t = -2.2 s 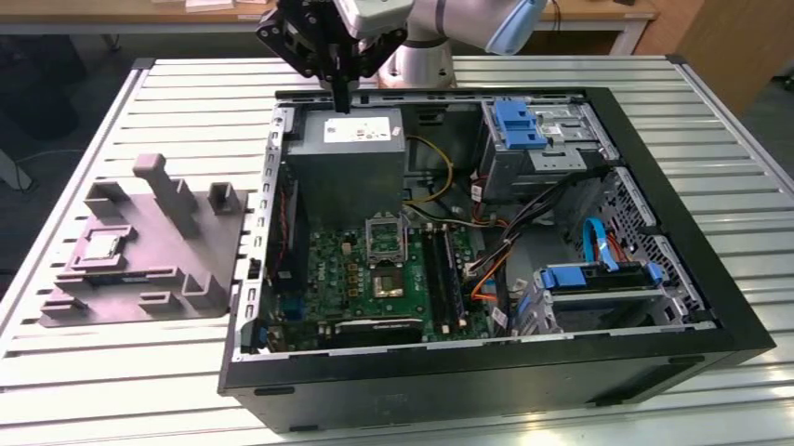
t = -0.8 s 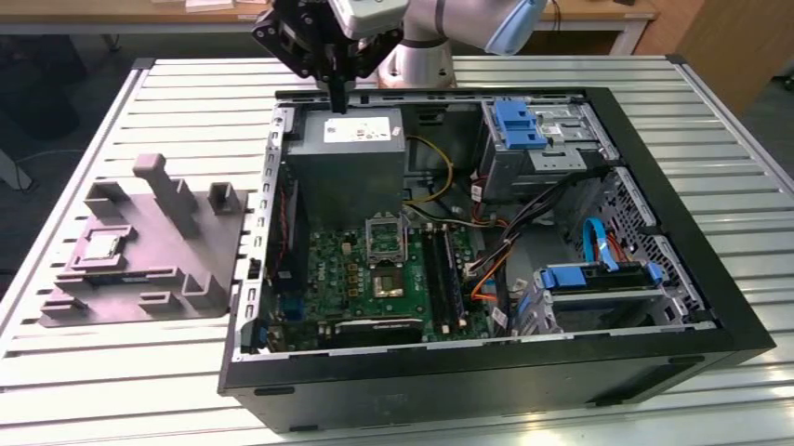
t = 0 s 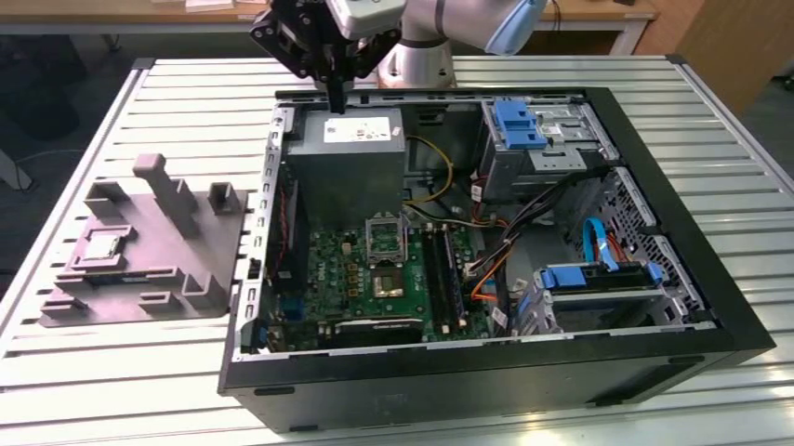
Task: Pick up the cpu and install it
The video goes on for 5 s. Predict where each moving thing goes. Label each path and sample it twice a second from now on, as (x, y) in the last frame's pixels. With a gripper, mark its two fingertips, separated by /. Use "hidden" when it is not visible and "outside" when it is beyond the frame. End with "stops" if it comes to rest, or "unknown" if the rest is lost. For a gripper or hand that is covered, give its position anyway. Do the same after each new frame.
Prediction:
gripper: (341, 113)/(341, 113) (340, 113)/(340, 113) (339, 113)/(339, 113) (338, 113)/(338, 113) (331, 113)/(330, 113) (330, 113)/(329, 113) (325, 114)/(324, 114) (324, 114)/(323, 114) (322, 114)/(322, 114) stops

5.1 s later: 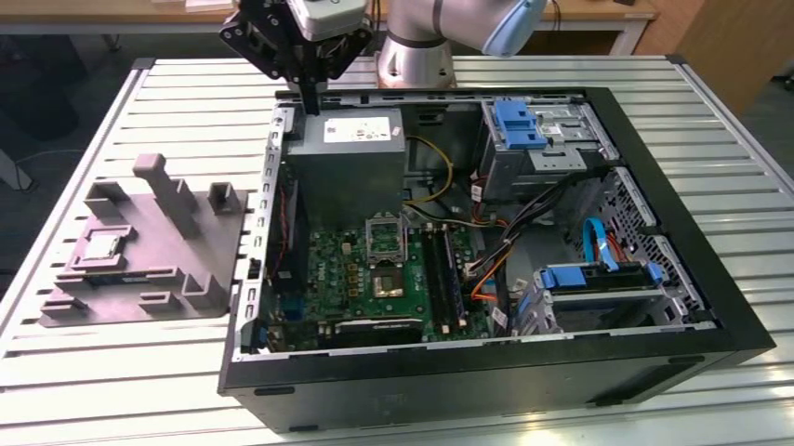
gripper: (316, 114)/(316, 114) (312, 114)/(311, 114) (311, 114)/(310, 114) (309, 114)/(309, 114) (309, 114)/(308, 114) (307, 115)/(306, 115) (305, 115)/(305, 115) stops

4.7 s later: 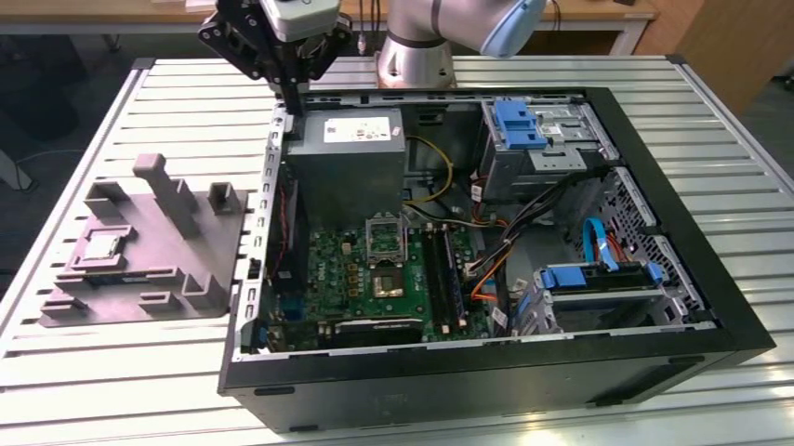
gripper: (300, 115)/(299, 115) (299, 115)/(298, 115) (297, 115)/(297, 115) (295, 115)/(295, 115) (293, 115)/(293, 115) (290, 116)/(289, 116) (289, 116)/(288, 116) stops

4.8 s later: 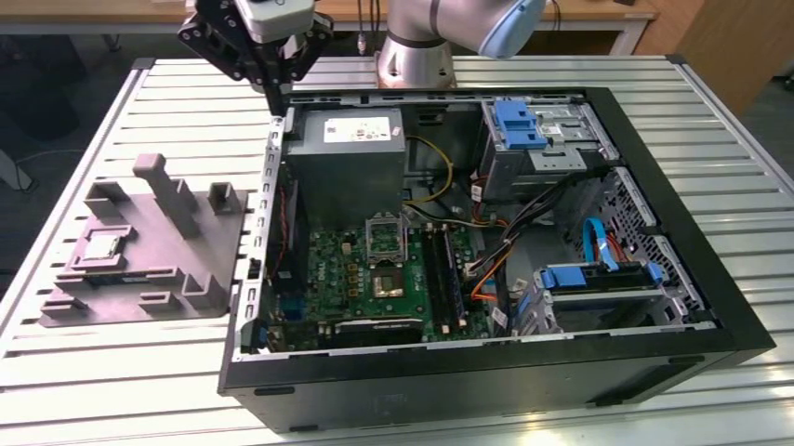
gripper: (284, 116)/(283, 116) (282, 116)/(281, 116) (280, 116)/(280, 116) (279, 116)/(278, 116) (275, 116)/(275, 116) (273, 116)/(272, 116) (270, 117)/(270, 117) (269, 117)/(268, 117) (267, 117)/(266, 117) stops

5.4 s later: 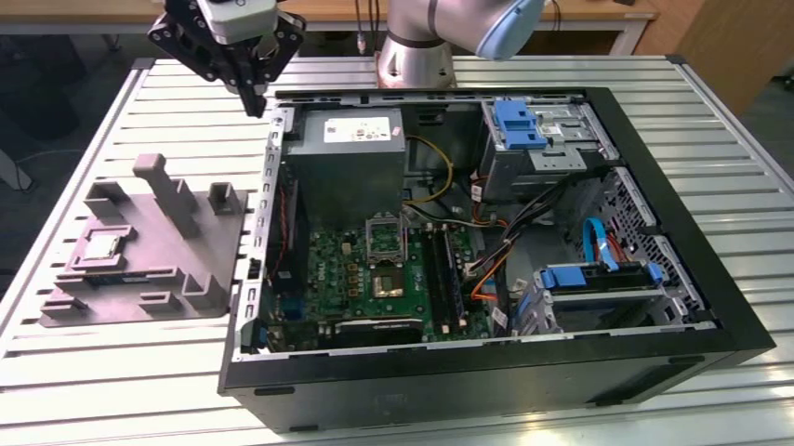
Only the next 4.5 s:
gripper: (260, 117)/(260, 117) (258, 117)/(258, 117) (256, 117)/(255, 117) (254, 118)/(253, 118) (251, 118)/(251, 118) (249, 118)/(249, 118) (247, 118)/(246, 118) (245, 118)/(244, 118) stops

